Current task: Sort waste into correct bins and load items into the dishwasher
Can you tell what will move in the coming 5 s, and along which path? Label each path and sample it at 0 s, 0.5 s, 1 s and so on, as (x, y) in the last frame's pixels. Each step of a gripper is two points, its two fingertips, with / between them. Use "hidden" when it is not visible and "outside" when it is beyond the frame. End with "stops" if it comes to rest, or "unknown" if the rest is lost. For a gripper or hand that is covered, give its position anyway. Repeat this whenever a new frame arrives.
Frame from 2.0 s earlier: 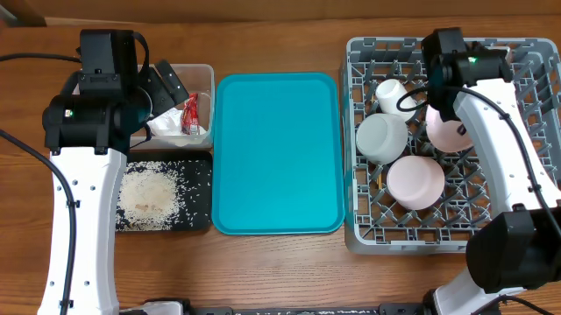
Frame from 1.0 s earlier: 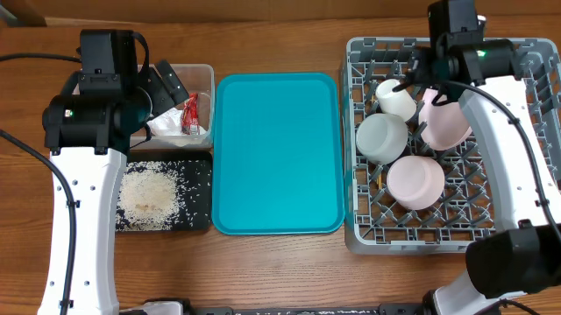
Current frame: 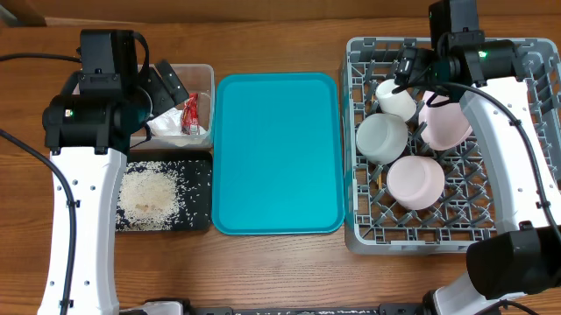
robot's right gripper: (408, 73)/(457, 82) (415, 67)/(467, 77) (463, 57)/(525, 75) (541, 105)/outside outside (503, 119)/(546, 112) (470, 153)/(508, 143) (440, 165)/(483, 160) (403, 176)/(450, 169) (404, 179)/(453, 173) (404, 180)/(453, 173)

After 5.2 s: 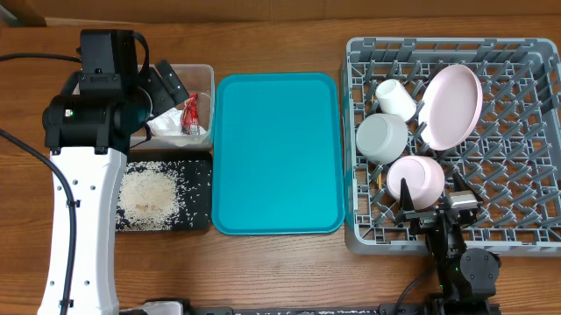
robot's left gripper: (128, 111)/(173, 83) (128, 111)/(173, 83) (126, 110)/(171, 82) (90, 144)/(141, 112) (130, 229)/(173, 203) (150, 186)/(186, 175) (164, 188)/(201, 182) (162, 184)/(208, 187) stops

